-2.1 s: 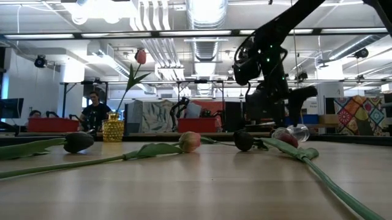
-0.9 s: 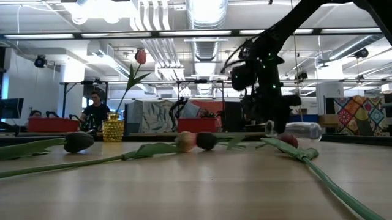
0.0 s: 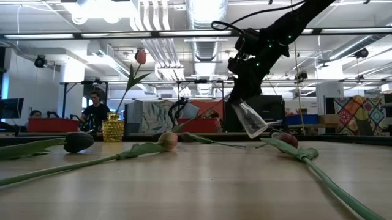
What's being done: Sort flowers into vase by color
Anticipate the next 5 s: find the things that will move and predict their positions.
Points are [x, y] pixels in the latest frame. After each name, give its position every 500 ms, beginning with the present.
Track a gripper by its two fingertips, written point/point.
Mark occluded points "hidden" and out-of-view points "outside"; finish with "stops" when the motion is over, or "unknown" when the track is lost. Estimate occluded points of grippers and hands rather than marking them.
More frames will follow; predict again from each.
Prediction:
clear glass vase: [249, 118] [273, 108] [296, 116] [296, 120] [293, 120] stops
dark purple tulip: [181, 126] [184, 134] [183, 139] [183, 139] [183, 139] [183, 139] [183, 139] [183, 139] [183, 139] [183, 139] [187, 121]
robot's right gripper: [229, 102]/[232, 104] [257, 90]/[264, 92] [286, 100]/[296, 101] [286, 106]/[297, 107] [275, 105]/[290, 104] [273, 93]/[288, 90] [253, 42]/[264, 44] [218, 70]/[221, 75] [211, 115]/[213, 117] [213, 135]/[214, 136] [214, 136]/[214, 136]

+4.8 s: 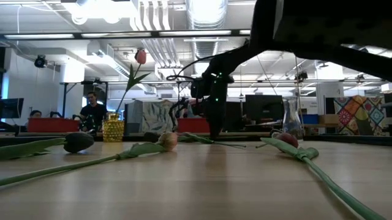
dark purple tulip: [183, 139] [193, 92] [208, 46] [246, 13] [264, 33] [275, 54] [278, 69] [282, 84] stops
robot's right gripper: [214, 141]/[215, 141] [212, 109]/[212, 109] [223, 51]/[223, 51] [259, 36]/[259, 36] [276, 62]/[276, 62] [280, 76]/[280, 76] [279, 82]/[283, 82] [277, 76]/[285, 76] [281, 60]/[291, 60] [253, 47]/[257, 50] [214, 80]/[219, 83]

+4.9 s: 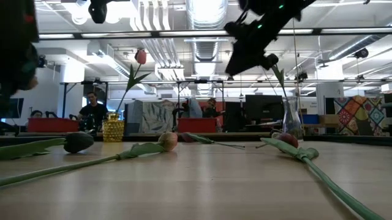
dark red tulip: [205, 141] [205, 141] [205, 140] [200, 134] [205, 66] [249, 12] [283, 21] [276, 38] [276, 43] [276, 57] [275, 70]
robot's right gripper: [227, 72]/[230, 74] [202, 110]/[212, 113] [207, 138]/[216, 139] [210, 134]/[210, 134] [210, 63]/[210, 63] [256, 15]/[256, 15] [282, 30]/[282, 30] [278, 43]/[278, 43] [280, 49]/[280, 49] [281, 59]/[281, 59] [281, 71]/[286, 70]

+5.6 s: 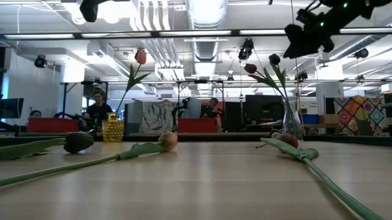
leafless pink tulip: [273, 139] [273, 139] [273, 139] [273, 139] [273, 139] [272, 136] [242, 86] [212, 33] [197, 3] [197, 2] [190, 3]
robot's left gripper: outside [135, 16]/[135, 11] [130, 28]/[130, 23] [126, 29]/[126, 23] [124, 27]/[124, 22] [124, 27]/[124, 21] [123, 23]/[123, 16] outside outside outside outside
robot's right gripper: [284, 58]/[289, 58] [291, 49]/[291, 49] [273, 67]/[273, 67] [268, 113]/[278, 117] [268, 134]/[277, 136] [271, 142]/[273, 142] [235, 96]/[235, 96] [203, 19]/[203, 19] outside outside outside

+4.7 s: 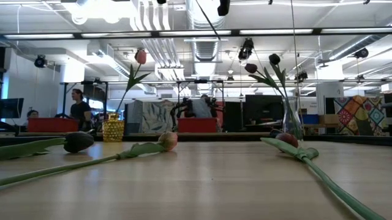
leafless pink tulip: [197, 2] [185, 3] [119, 12] [112, 34] [113, 37] [115, 39] [114, 40] [116, 49] [119, 62] [122, 74] [128, 78]
robot's left gripper: outside outside outside [117, 29]/[117, 29] [120, 39]/[120, 39] [120, 41]/[120, 41] [119, 40]/[119, 40] [119, 44]/[119, 44] [122, 59]/[124, 59] [109, 67]/[118, 67] [100, 48]/[108, 44]
robot's right gripper: outside outside outside outside outside outside outside outside/[198, 1] outside/[198, 2] outside/[199, 6] [199, 7]/[205, 17]

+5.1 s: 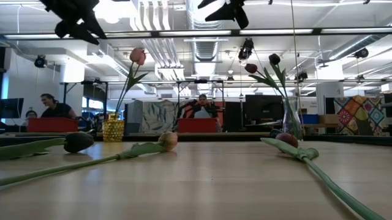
dark red tulip: [309, 163] [309, 163] [309, 163] [309, 163] [295, 130] [272, 75] [261, 42] [268, 42] [274, 46] [277, 57] [282, 59]
robot's left gripper: [99, 44]/[105, 39] [94, 27]/[96, 24] [88, 23]/[88, 23] [86, 19]/[86, 19] [84, 17]/[84, 17] [84, 19]/[84, 19] [86, 18]/[86, 18] [88, 14]/[88, 14] [91, 18]/[91, 18] [93, 21]/[93, 21] [99, 19]/[99, 19]
robot's right gripper: [201, 9]/[207, 20] [223, 21]/[225, 24] [272, 52]/[288, 61] [283, 133]/[322, 138] [287, 150]/[305, 151] [252, 85]/[253, 85] [263, 24]/[264, 24] [269, 23]/[270, 23] [271, 41]/[271, 41] [273, 54]/[276, 54] [280, 46]/[286, 48]

